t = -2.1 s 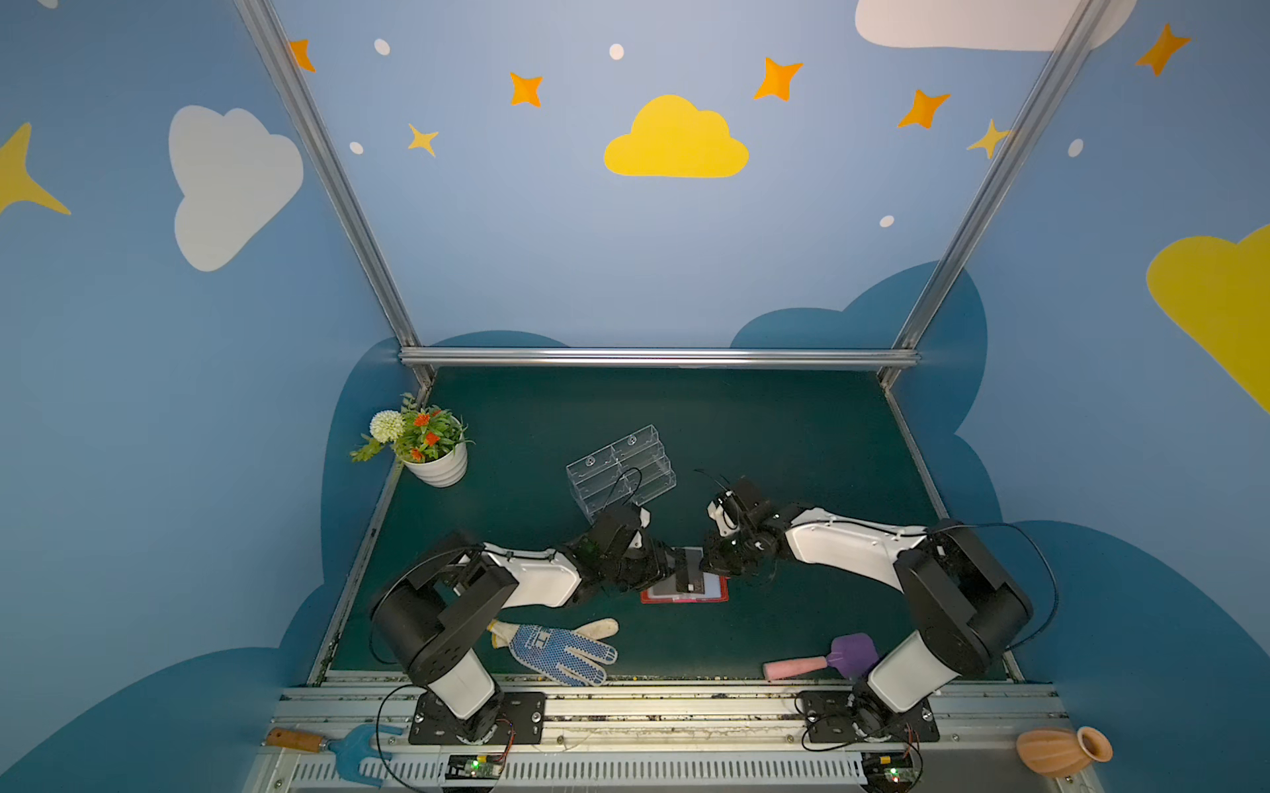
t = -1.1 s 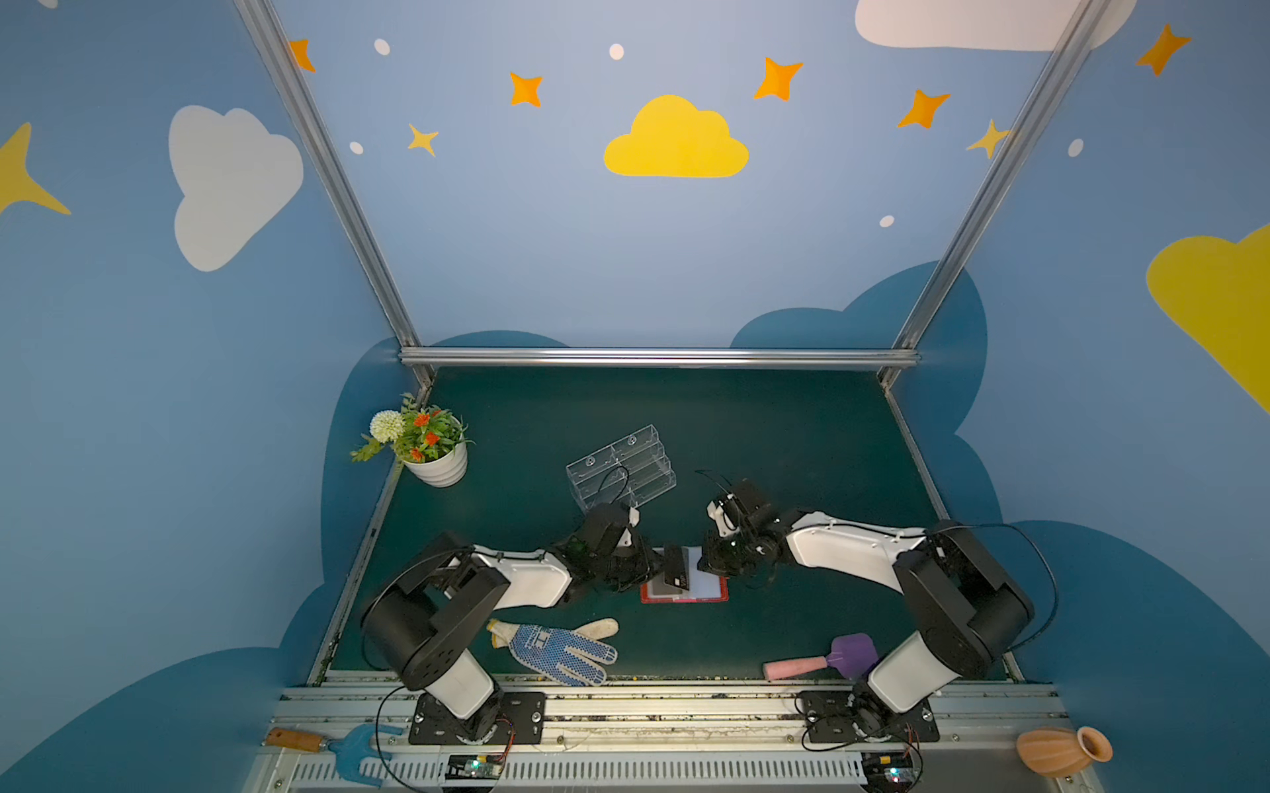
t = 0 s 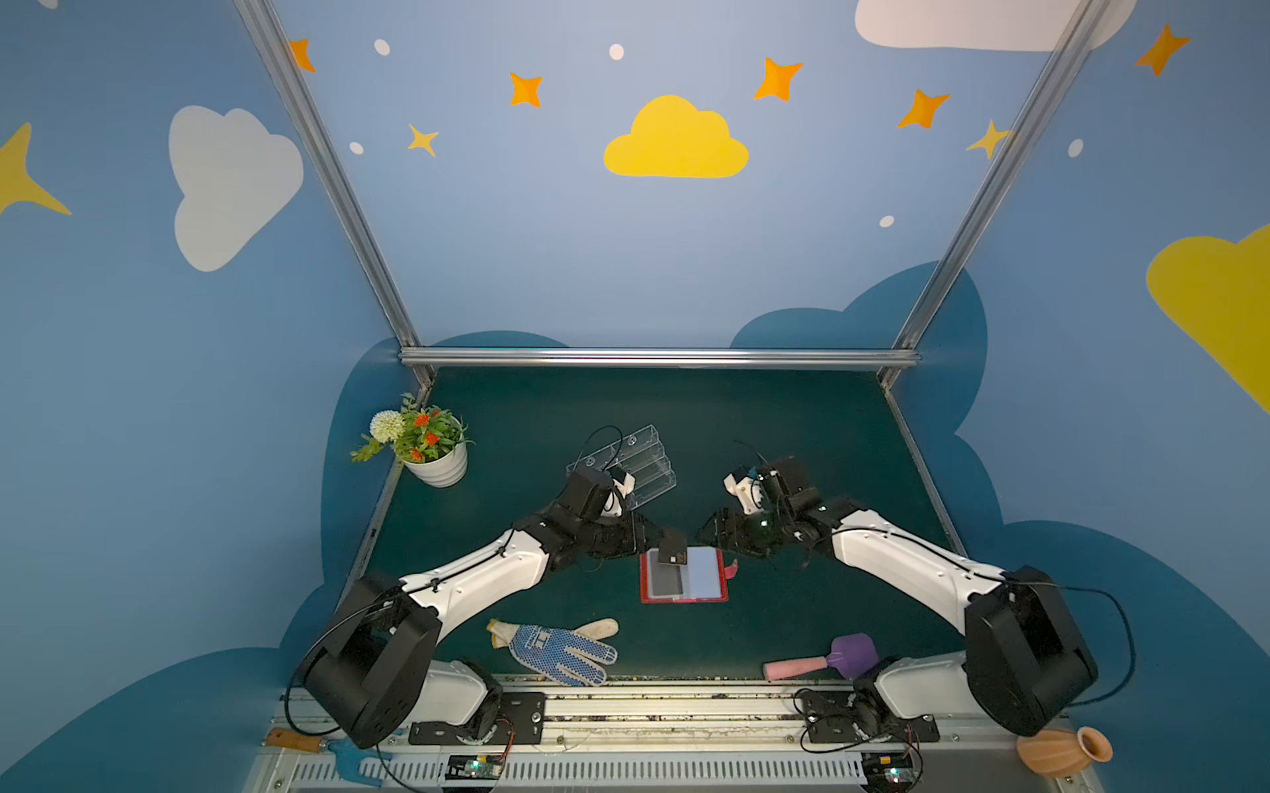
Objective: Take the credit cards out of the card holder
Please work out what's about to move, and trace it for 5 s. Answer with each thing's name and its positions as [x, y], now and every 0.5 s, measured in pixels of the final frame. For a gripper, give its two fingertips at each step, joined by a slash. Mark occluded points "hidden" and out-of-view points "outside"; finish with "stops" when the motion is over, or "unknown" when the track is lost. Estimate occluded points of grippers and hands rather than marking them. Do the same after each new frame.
left gripper: [661, 539]/[661, 531] [665, 543]/[665, 535] [667, 543]/[667, 535] [665, 537]/[665, 529] [669, 537]/[669, 529] [667, 539]/[667, 531] [665, 541]/[665, 532] [665, 539]/[665, 527] [663, 527]/[666, 510] [641, 519]/[652, 496] [642, 547]/[650, 528]
right gripper: [696, 531]/[712, 543] [687, 543]/[702, 553] [685, 543]/[698, 553] [683, 543]/[696, 553] [683, 543]/[695, 553] [679, 545]/[690, 555] [674, 543]/[685, 554] [670, 539]/[679, 549] [675, 535]/[680, 543] [683, 528]/[687, 536] [685, 539]/[691, 545]

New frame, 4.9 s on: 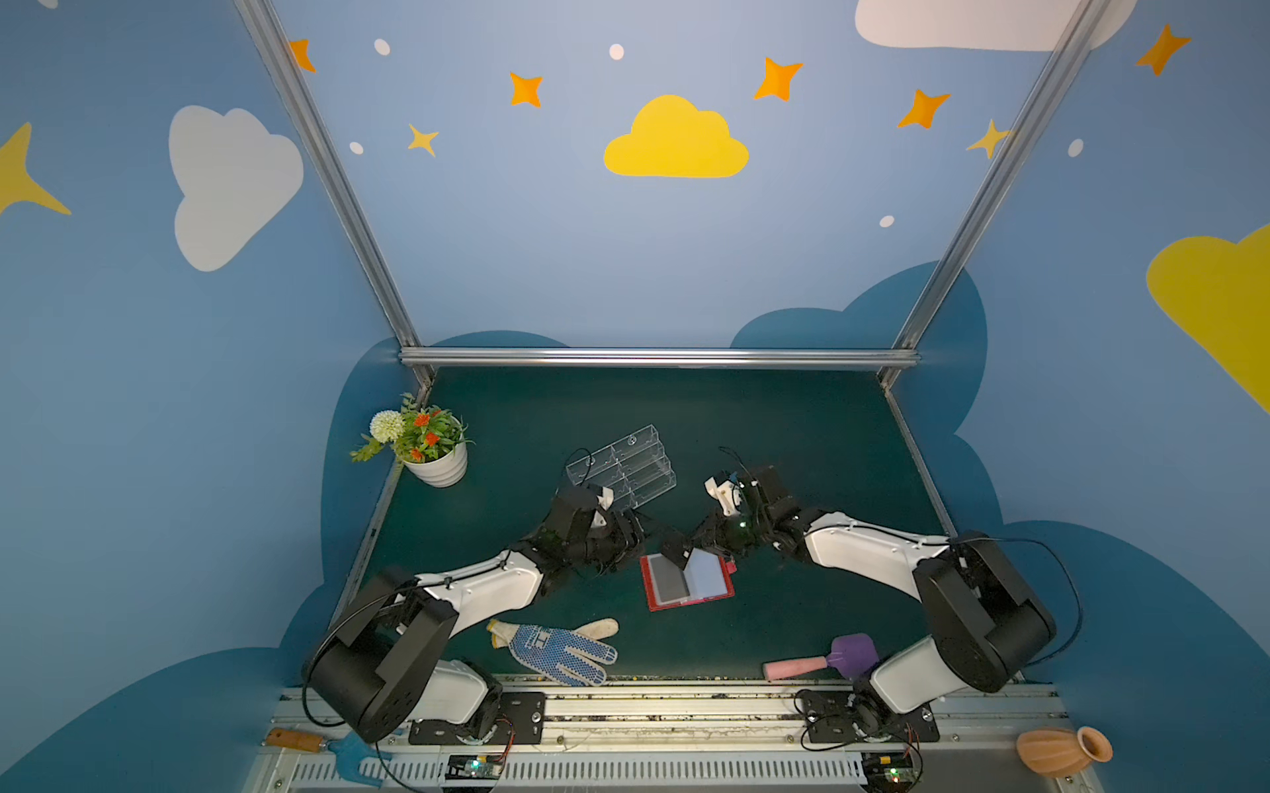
black credit card: [675, 549] [671, 548] [667, 547] [667, 547] [661, 545] [661, 545] [663, 544] [667, 537] [670, 533] [673, 525] [673, 516]
left gripper: [641, 547]/[649, 527] [648, 545]/[654, 530] [655, 544]/[660, 533] [657, 543]/[661, 535] [653, 545]/[655, 537] [649, 550]/[652, 535] [638, 552]/[644, 530] [630, 542]/[640, 519] [627, 539]/[637, 514] [632, 534]/[638, 505] [640, 524]/[639, 496]
right gripper: [685, 539]/[690, 545] [686, 537]/[695, 546] [686, 534]/[700, 547] [675, 532]/[691, 544] [665, 531]/[677, 545] [663, 536]/[670, 547] [666, 540]/[670, 546] [671, 533]/[675, 539] [674, 529]/[678, 535] [677, 518]/[681, 526] [679, 508]/[681, 516]

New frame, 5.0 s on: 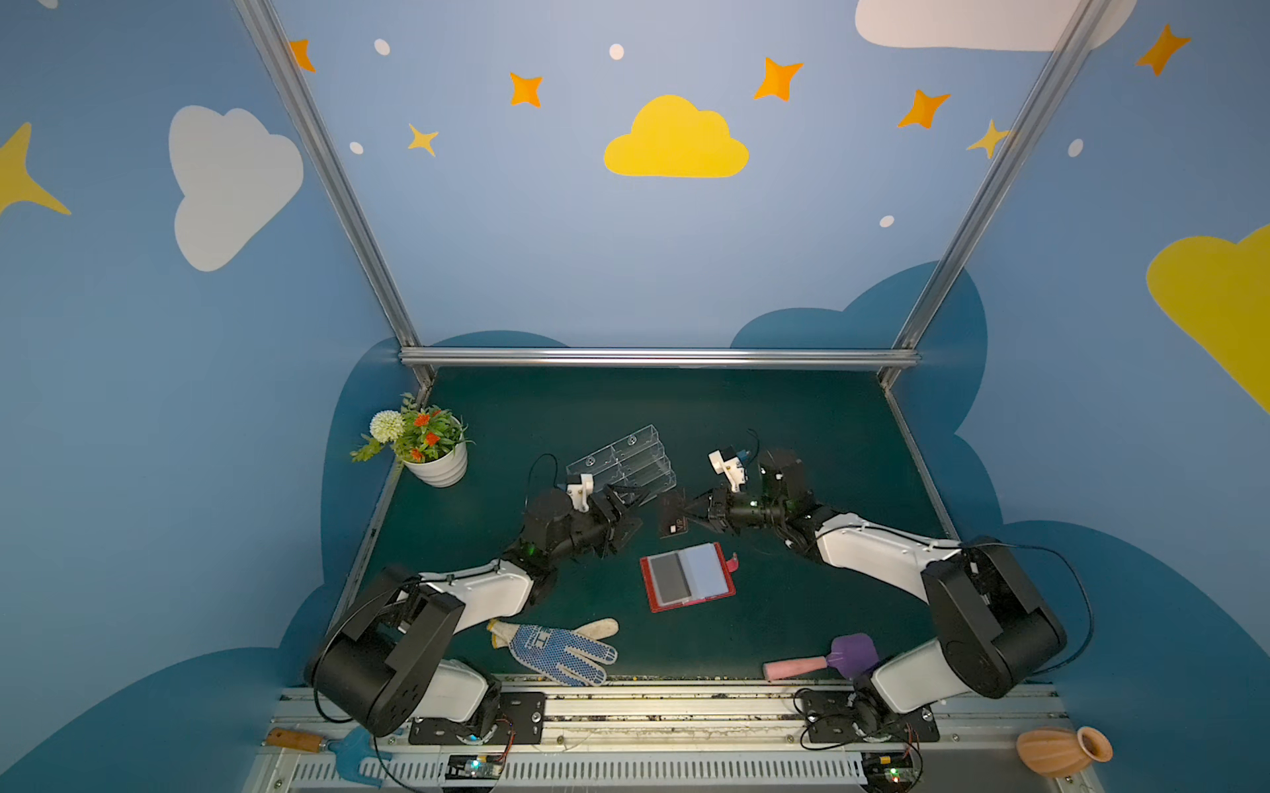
black credit card: [673, 515] [671, 508] [669, 510] [667, 508] [648, 492] [611, 448] [611, 416] [626, 415] [632, 428] stops
left gripper: [641, 523]/[639, 496] [655, 509]/[657, 487] [663, 507]/[663, 498] [660, 505]/[660, 499] [641, 491]/[641, 484] [606, 447]/[606, 439] [607, 416]/[609, 409] [620, 415]/[626, 409] [626, 425]/[632, 419] stops
right gripper: [679, 508]/[681, 515] [677, 498]/[679, 506] [675, 497]/[679, 508] [684, 496]/[690, 516] [700, 501]/[710, 521] [702, 498]/[716, 518] [693, 501]/[710, 518] [689, 511]/[707, 524] stops

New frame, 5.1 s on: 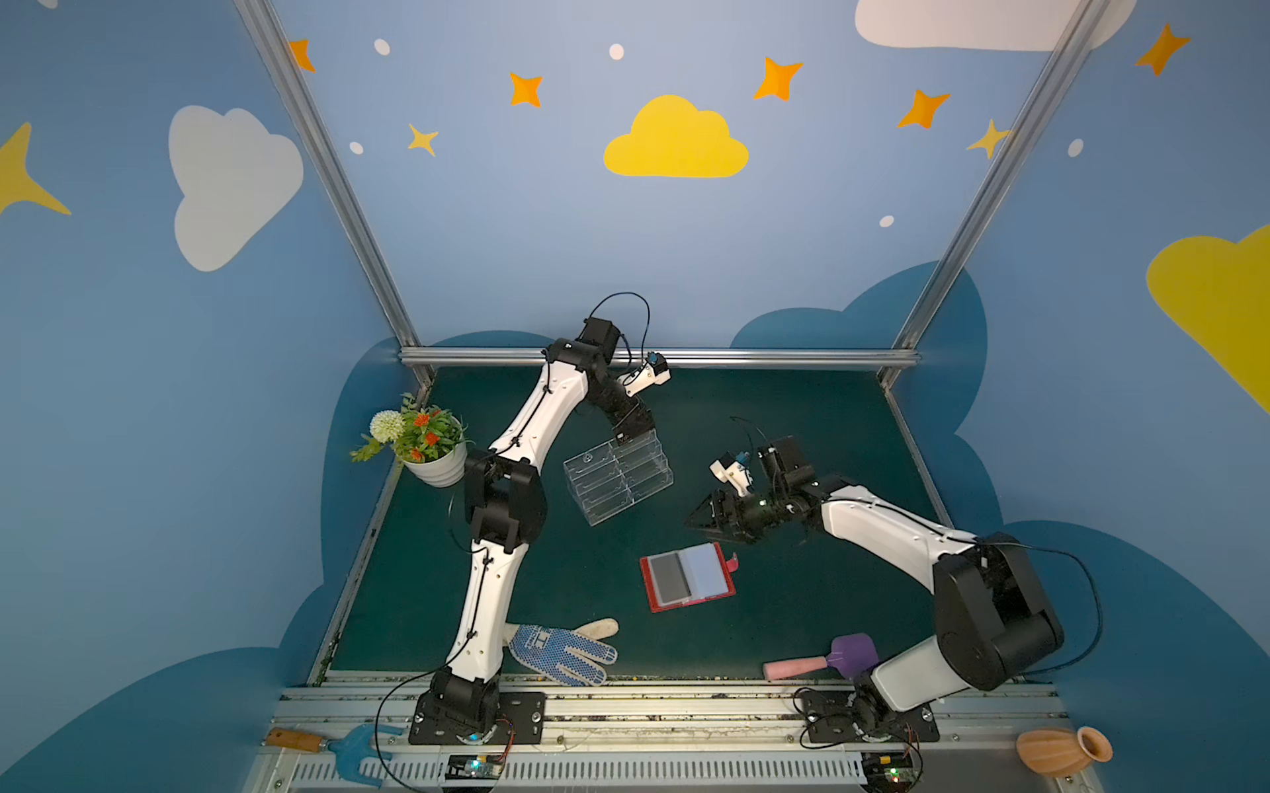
left gripper: [629, 422]/[635, 416] [622, 419]/[628, 414] [623, 420]/[629, 416] [624, 426]/[630, 420] [624, 430]/[635, 422] [621, 428]/[639, 418] [618, 430]/[638, 420] [621, 508]/[634, 494] [625, 585]/[629, 567] [640, 583]/[649, 566] [648, 585]/[660, 569]
right gripper: [685, 519]/[704, 531] [683, 518]/[703, 531] [681, 517]/[702, 531] [681, 517]/[702, 531] [681, 517]/[702, 531] [681, 517]/[702, 531] [681, 521]/[702, 534] [686, 545]/[701, 554] [690, 569]/[701, 575] [699, 573]/[707, 577] [700, 575]/[708, 579]

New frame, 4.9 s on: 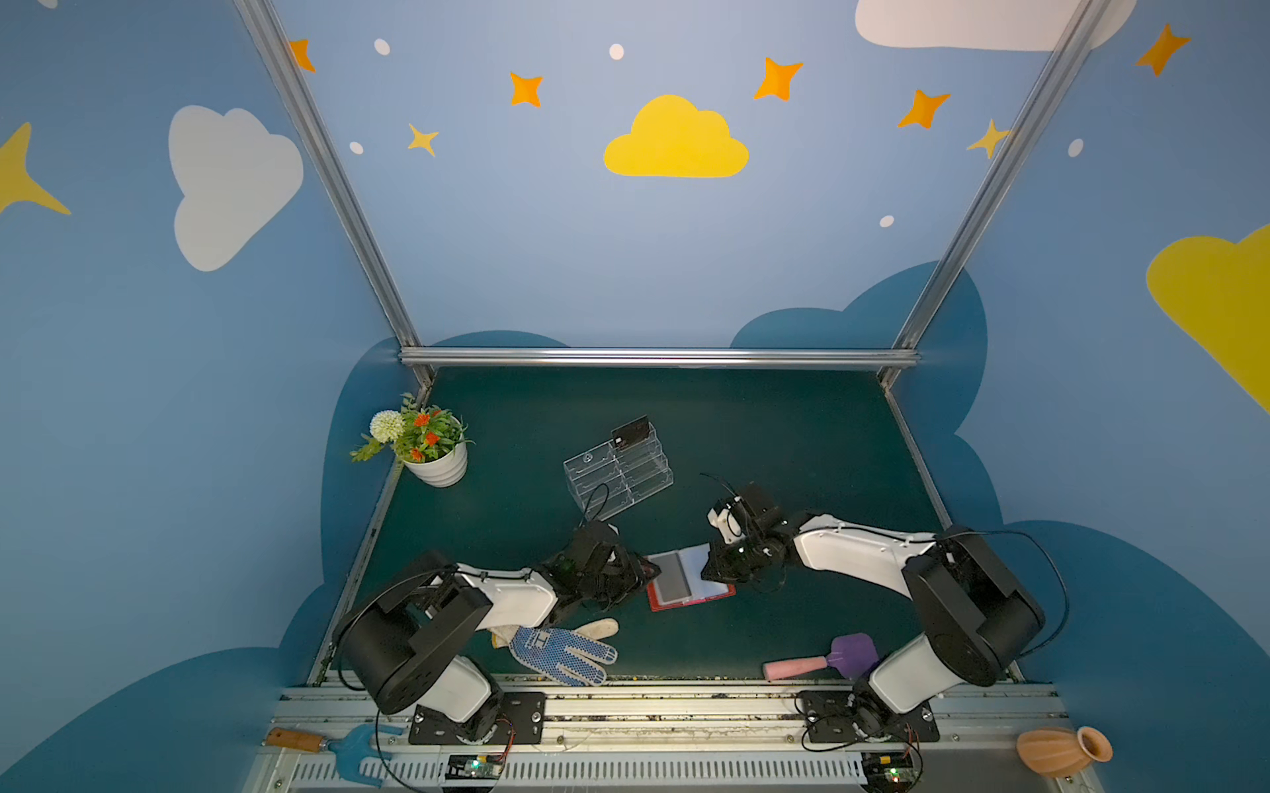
right gripper: [701, 575]/[708, 579] [698, 575]/[707, 579] [698, 575]/[707, 579] [687, 569]/[707, 579] [671, 577]/[690, 587] stops

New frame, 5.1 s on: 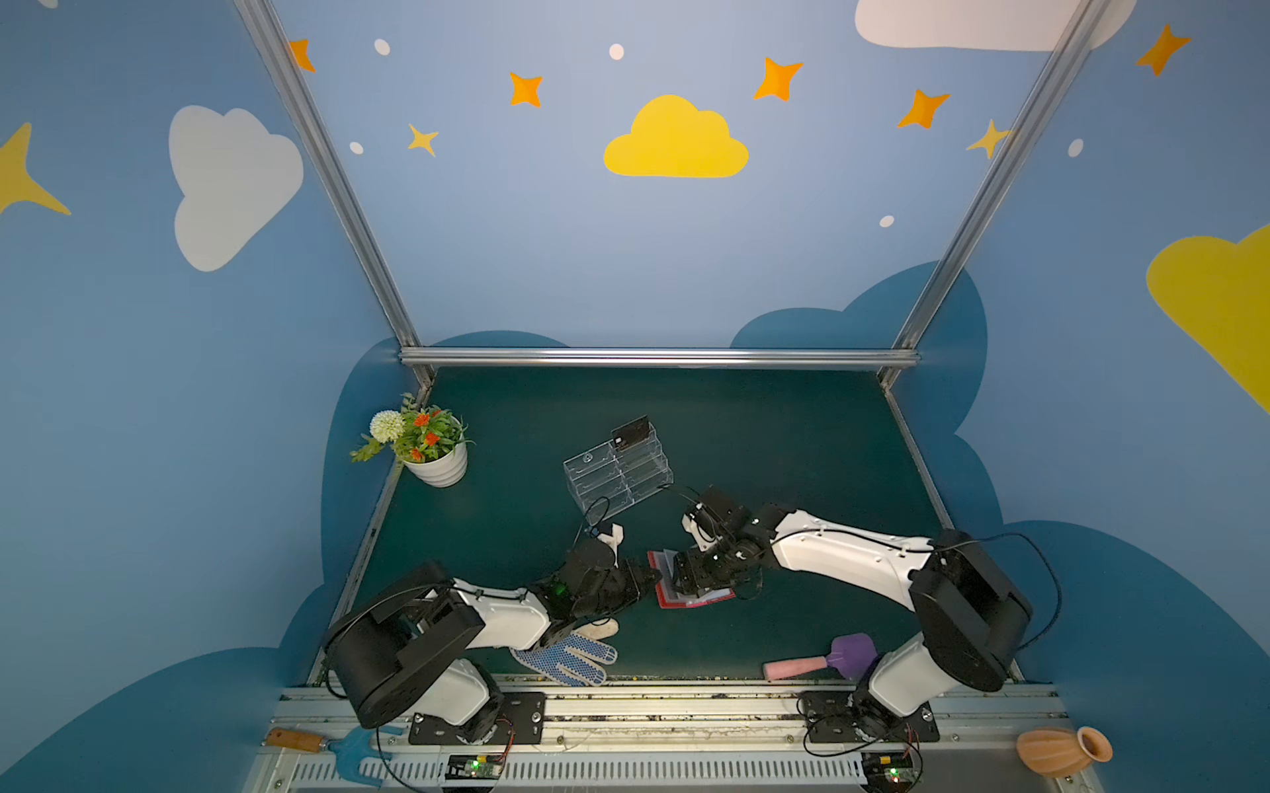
left gripper: [655, 579]/[659, 573] [650, 582]/[654, 576] [646, 584]/[650, 577] [644, 574]/[646, 560] [651, 568]/[655, 550] [673, 576]/[683, 560] [680, 577]/[688, 564] [678, 579]/[684, 568] [674, 579]/[678, 571] stops
right gripper: [673, 585]/[693, 593] [674, 585]/[695, 593] [680, 580]/[700, 588] [698, 572]/[713, 579] [711, 566]/[721, 571] [708, 568]/[717, 573] stops

